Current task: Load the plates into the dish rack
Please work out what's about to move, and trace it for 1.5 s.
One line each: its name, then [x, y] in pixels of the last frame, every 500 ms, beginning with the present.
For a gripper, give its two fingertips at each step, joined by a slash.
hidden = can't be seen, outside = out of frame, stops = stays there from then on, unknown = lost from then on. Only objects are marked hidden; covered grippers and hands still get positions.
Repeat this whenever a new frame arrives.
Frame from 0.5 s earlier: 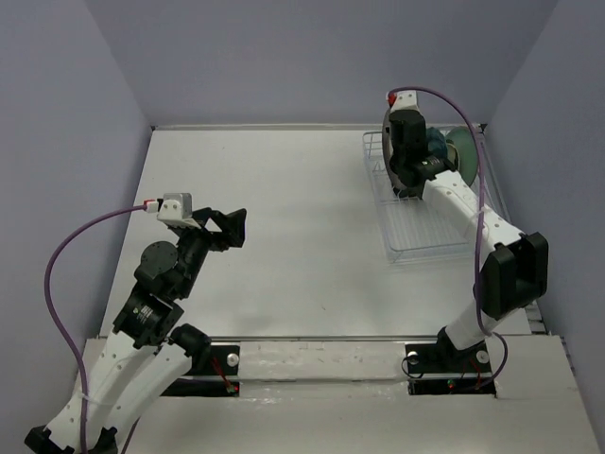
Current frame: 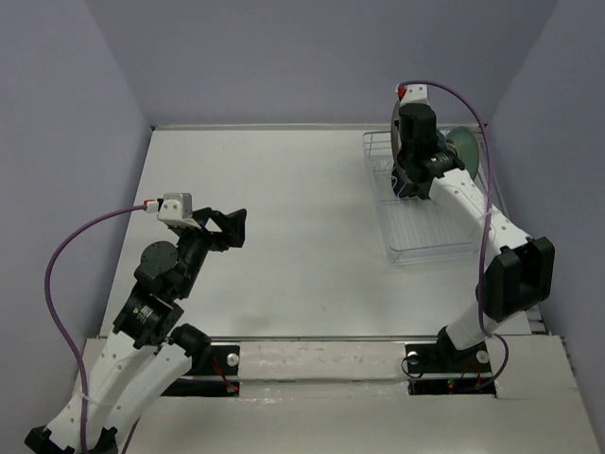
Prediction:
gray-rimmed cream plate: [405, 140] [398, 163] stops
robot's right gripper: [428, 134]/[429, 134] [418, 157]/[419, 157] [400, 154]/[430, 154] [406, 147]/[441, 151]

